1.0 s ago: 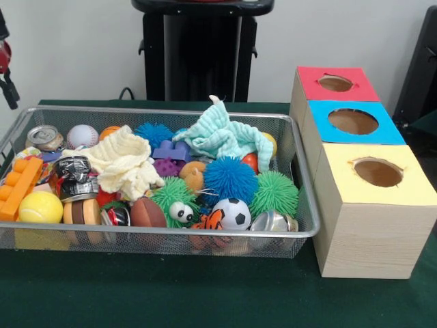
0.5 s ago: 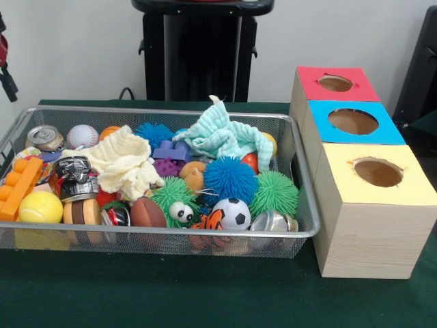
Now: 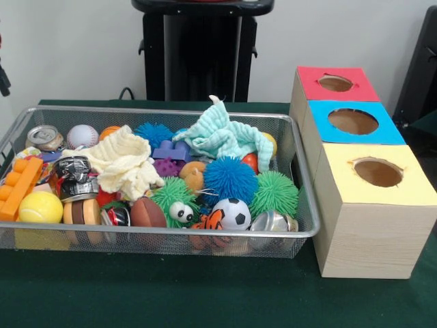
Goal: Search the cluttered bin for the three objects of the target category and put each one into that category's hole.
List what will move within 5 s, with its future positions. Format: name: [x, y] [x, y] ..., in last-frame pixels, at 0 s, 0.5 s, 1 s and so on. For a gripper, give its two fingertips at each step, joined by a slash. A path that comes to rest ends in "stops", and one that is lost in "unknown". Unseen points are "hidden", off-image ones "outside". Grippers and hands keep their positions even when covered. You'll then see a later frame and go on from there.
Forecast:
gripper: [5, 86]/[5, 92] [5, 74]/[4, 79] [12, 70]/[11, 75] [31, 70]/[31, 74] [38, 67]/[37, 69] [48, 68]/[46, 70] [60, 70]/[55, 72] [71, 80]/[65, 83] [71, 99]/[63, 103] [73, 110]/[64, 114] [74, 115]/[63, 119]

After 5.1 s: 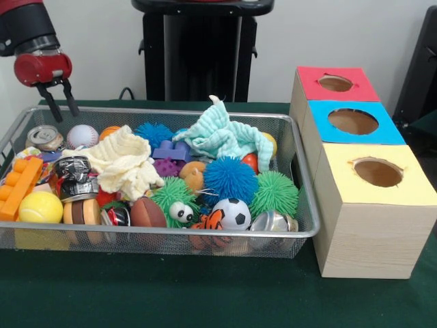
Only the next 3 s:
gripper: [74, 115]/[63, 119] [70, 122]/[57, 125] [60, 125]/[46, 128] [58, 127]/[44, 130] [63, 125]/[50, 128] [90, 81]/[85, 84] [38, 30]/[20, 27]

